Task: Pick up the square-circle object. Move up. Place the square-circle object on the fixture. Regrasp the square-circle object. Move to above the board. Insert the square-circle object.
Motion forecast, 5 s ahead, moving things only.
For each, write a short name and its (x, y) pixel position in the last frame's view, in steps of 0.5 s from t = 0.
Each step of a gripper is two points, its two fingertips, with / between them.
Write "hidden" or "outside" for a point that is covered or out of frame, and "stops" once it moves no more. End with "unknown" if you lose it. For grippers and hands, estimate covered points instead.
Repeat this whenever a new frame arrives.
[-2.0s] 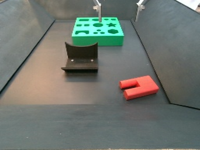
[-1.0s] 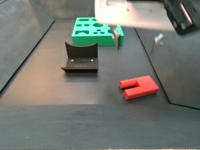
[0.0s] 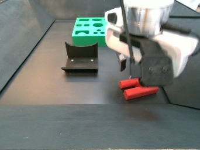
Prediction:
red square-circle peg: (140, 87) (140, 87) (140, 87) (140, 89) (142, 89) (140, 86) (141, 81) (142, 75) (143, 68) (146, 57) (150, 44)
gripper: (123, 71)/(146, 84) (125, 76)/(145, 92) (130, 79)/(148, 97) (136, 84)/(147, 94) (139, 85)/(148, 93) (138, 83)/(146, 91) (139, 79)/(147, 87) (141, 72)/(149, 80) (142, 65)/(152, 73) (145, 55)/(155, 63) (150, 42)/(161, 50)

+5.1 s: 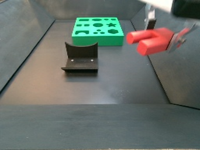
red square-circle peg: (151, 41) (134, 34) (116, 27) (104, 22) (94, 19) (84, 15) (80, 17) (82, 31) (81, 49) (80, 54) (80, 53)
gripper: (151, 39)/(163, 47) (132, 28)/(144, 34) (112, 25)/(124, 28) (96, 25)/(108, 27) (85, 16)/(98, 17) (77, 14)/(89, 15) (74, 13)/(86, 14) (76, 27)/(87, 26) (76, 45)/(86, 45) (71, 51)/(89, 51) (67, 39)/(90, 40)

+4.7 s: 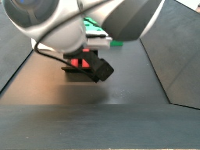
gripper: (69, 49)/(91, 49) (65, 33)/(90, 34) (64, 16)/(89, 16) (66, 4)/(91, 3) (65, 6)/(91, 3) (65, 7)/(92, 4) (65, 6)/(93, 4) (65, 5)/(93, 3) (66, 8)/(94, 6) (69, 29)/(95, 27) (71, 44)/(94, 43)

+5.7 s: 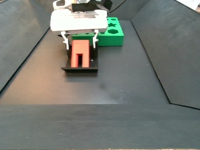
red square-circle peg: (80, 53) (81, 50) (77, 35) (72, 15) (68, 1) hidden hidden hidden hidden hidden hidden
gripper: (71, 51)/(93, 49) (76, 48)/(87, 48) (72, 33)/(84, 32) (65, 13)/(79, 13) outside outside outside outside outside stops

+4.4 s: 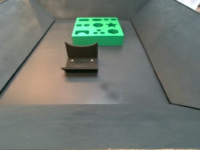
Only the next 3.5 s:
red square-circle peg: hidden hidden hidden hidden hidden (112, 7) (111, 11) (109, 16)
gripper: outside outside outside outside outside (108, 3)/(115, 3) (106, 8)/(113, 7) (105, 14)/(112, 14)

